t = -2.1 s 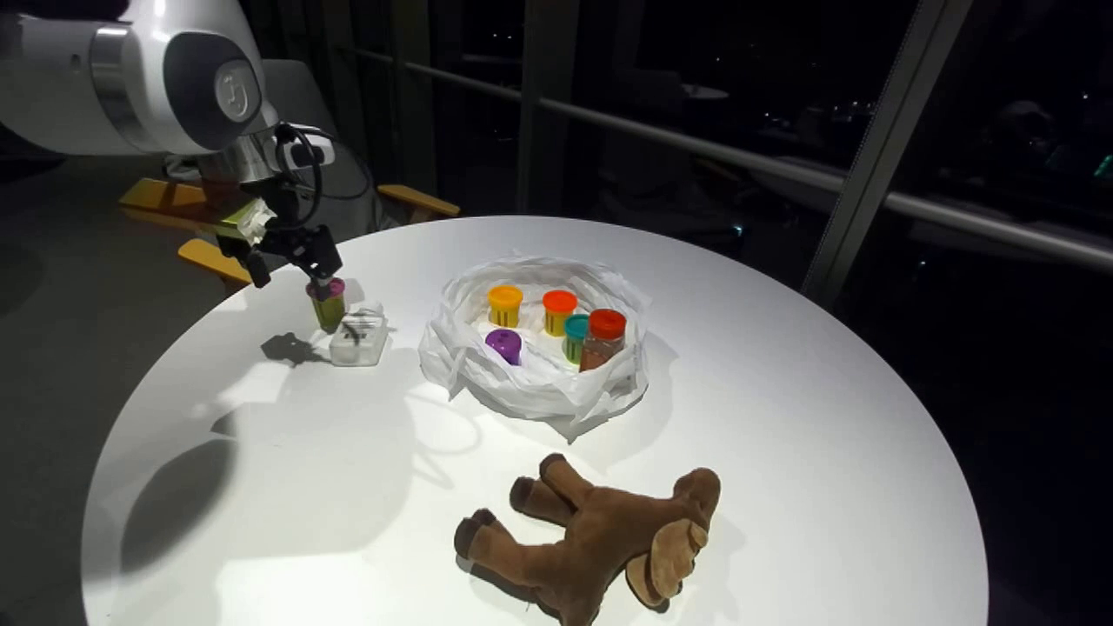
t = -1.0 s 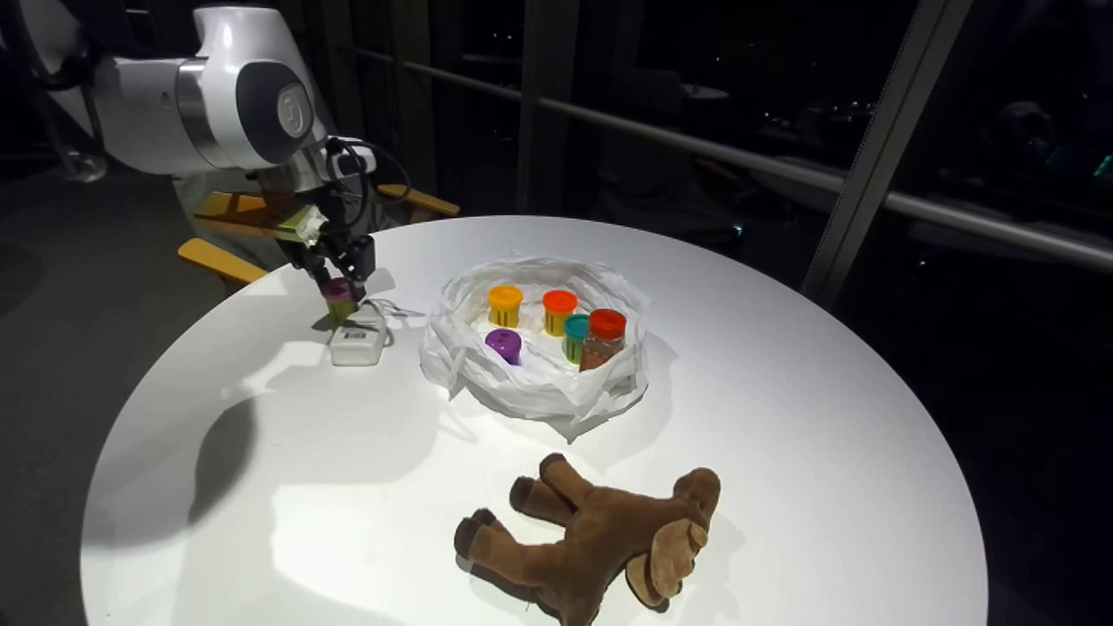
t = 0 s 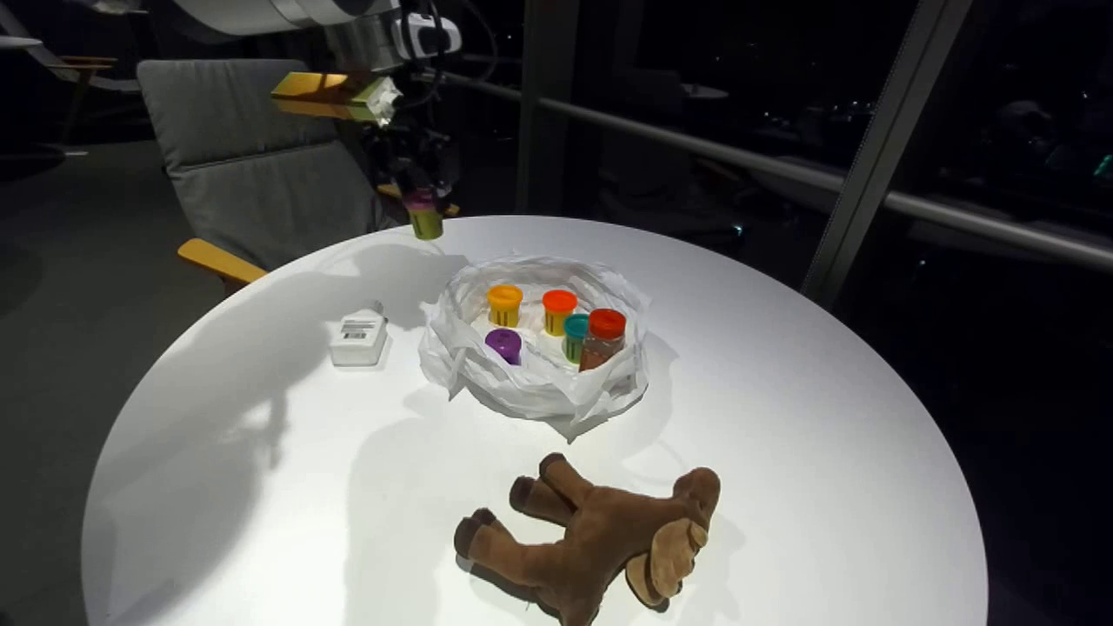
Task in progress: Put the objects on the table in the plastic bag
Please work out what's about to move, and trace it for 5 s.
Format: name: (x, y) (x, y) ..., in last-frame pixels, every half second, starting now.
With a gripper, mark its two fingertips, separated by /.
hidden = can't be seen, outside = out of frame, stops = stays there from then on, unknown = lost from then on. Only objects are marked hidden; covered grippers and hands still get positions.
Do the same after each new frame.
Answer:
yellow tub with pink lid: (423, 214) (479, 282) (508, 306) (529, 319) (537, 323) stops
gripper: (445, 210)/(416, 205) (508, 282)/(481, 272) (530, 314)/(505, 301) (547, 321)/(524, 307) (564, 303)/(526, 279) (485, 269)/(441, 249) (403, 316)/(351, 307) (390, 317)/(336, 315) (403, 310)/(348, 311) (404, 313)/(361, 315) (399, 318)/(378, 319)

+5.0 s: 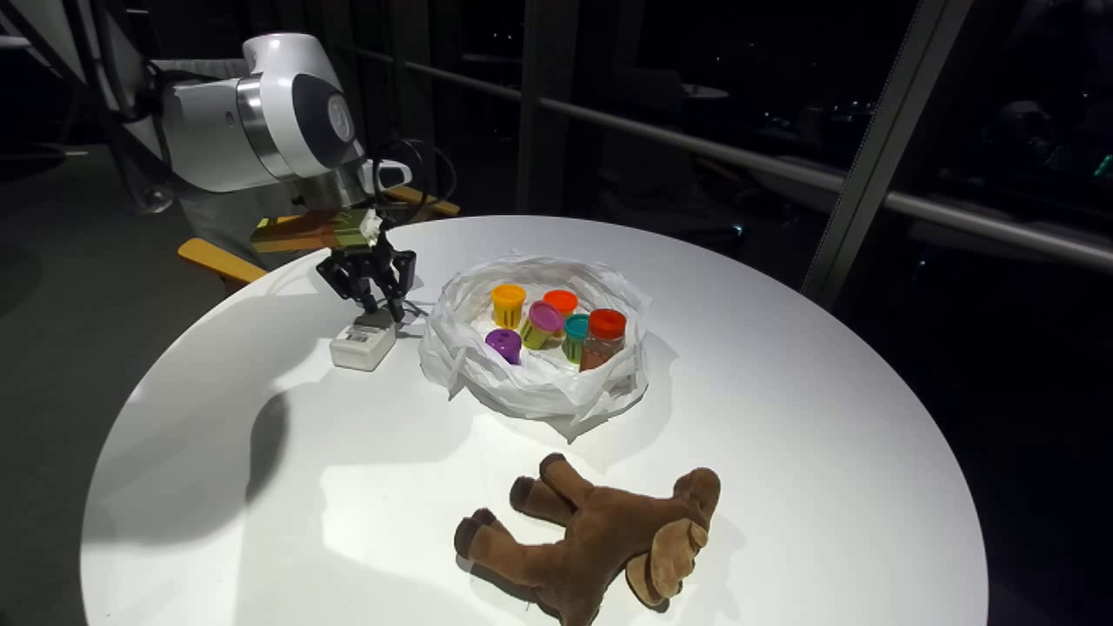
yellow tub with pink lid: (541, 325) (541, 325) (541, 325) (541, 325) (541, 325) (541, 325) (542, 328) (544, 331) (546, 334) (549, 348) (550, 349)
white rectangular bottle: (365, 339) (385, 304) (420, 239) (463, 209) (479, 247) (487, 278) (494, 291) (502, 298) (507, 304) (509, 319) (510, 320)
gripper: (399, 318)/(378, 319) (425, 289)/(403, 289) (462, 208)/(441, 202) (511, 185)/(491, 173) (520, 226)/(502, 213) (525, 261)/(507, 249) (523, 259)/(506, 248) (540, 252)/(523, 242) (541, 264)/(508, 246) (524, 240)/(481, 212) (533, 276)/(480, 246)

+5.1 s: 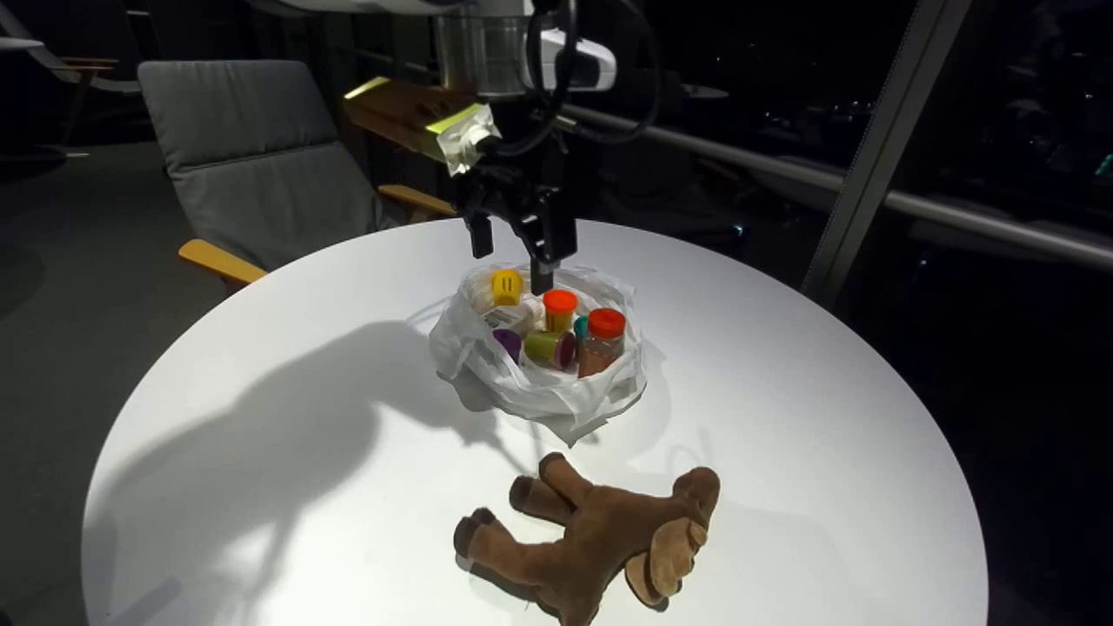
brown plush moose: (596, 539) (596, 539) (596, 539) (596, 539) (596, 539) (595, 538) (607, 525) (651, 396) (562, 205) (566, 221) (570, 237)
gripper: (541, 289)/(485, 257) (553, 397)/(488, 344) (574, 459)/(523, 390) (610, 520)/(569, 442) (642, 546)/(607, 467) (651, 562)/(626, 502) (651, 519)/(646, 502) (699, 378)/(693, 368) (589, 168)/(581, 164) (549, 116)/(540, 115) (565, 203)/(558, 202)

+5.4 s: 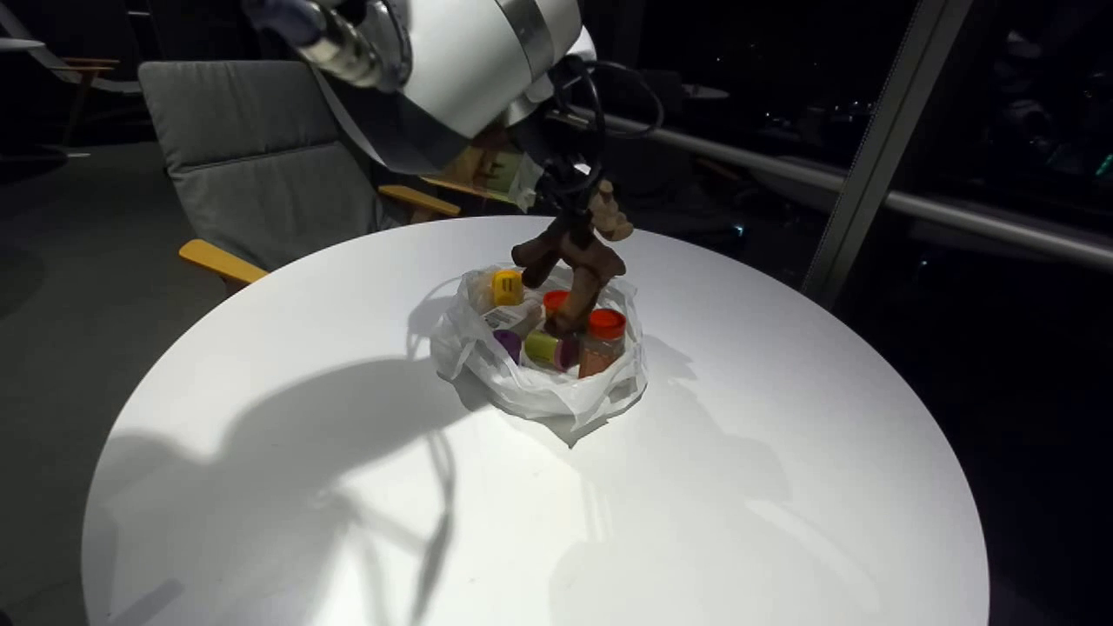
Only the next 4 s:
brown plush moose: (574, 250) (548, 276) (513, 312) (496, 329) (495, 324) (504, 320) stops
gripper: (585, 222)/(578, 220) (555, 243)/(549, 241) (518, 293)/(512, 290) (503, 311)/(497, 307) (500, 298)/(493, 295) (531, 292)/(501, 286) (525, 258)/(469, 240) (392, 340)/(332, 303) (288, 270)/(234, 222)

